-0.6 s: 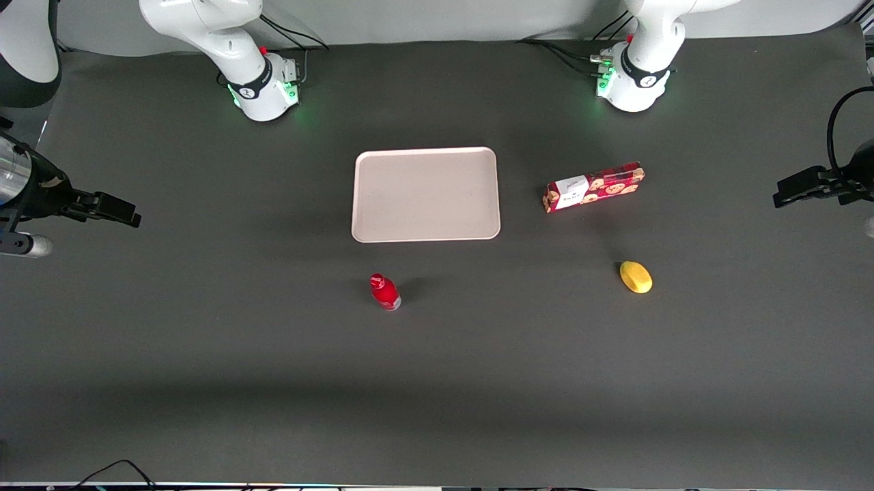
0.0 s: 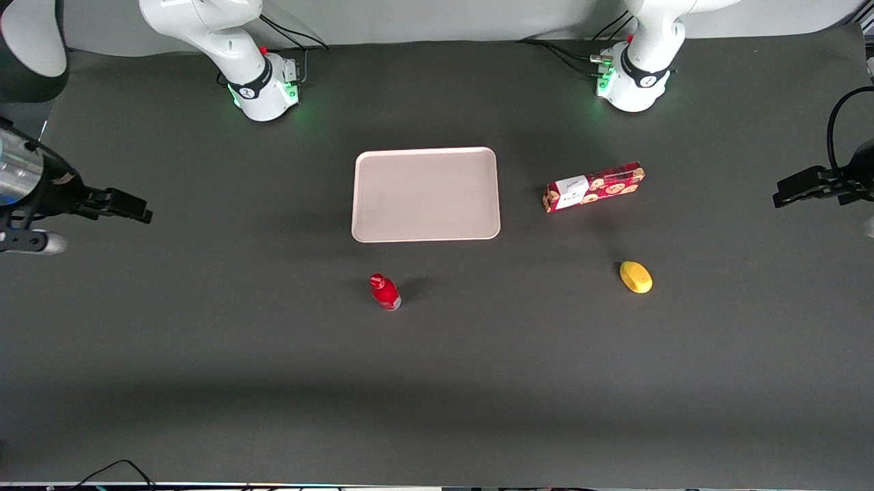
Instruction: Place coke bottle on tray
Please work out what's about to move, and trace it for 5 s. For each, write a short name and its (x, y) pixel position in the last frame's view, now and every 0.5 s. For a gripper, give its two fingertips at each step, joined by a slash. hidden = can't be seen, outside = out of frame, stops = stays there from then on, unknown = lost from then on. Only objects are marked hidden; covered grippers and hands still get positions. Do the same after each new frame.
red coke bottle: (385, 292) (385, 292) (385, 292) (385, 292) (385, 292) (375, 269) (349, 210) (332, 153) (354, 173) (368, 180) (380, 176)
gripper: (100, 214)/(148, 217) (228, 191)/(277, 194) (329, 250)/(370, 263) (356, 269)/(393, 286) (372, 278)/(393, 287) (378, 279)/(391, 284) (346, 218)/(362, 222) (311, 128)/(327, 131) (340, 159)/(353, 162) (357, 170)/(368, 173) (351, 167)/(382, 175)

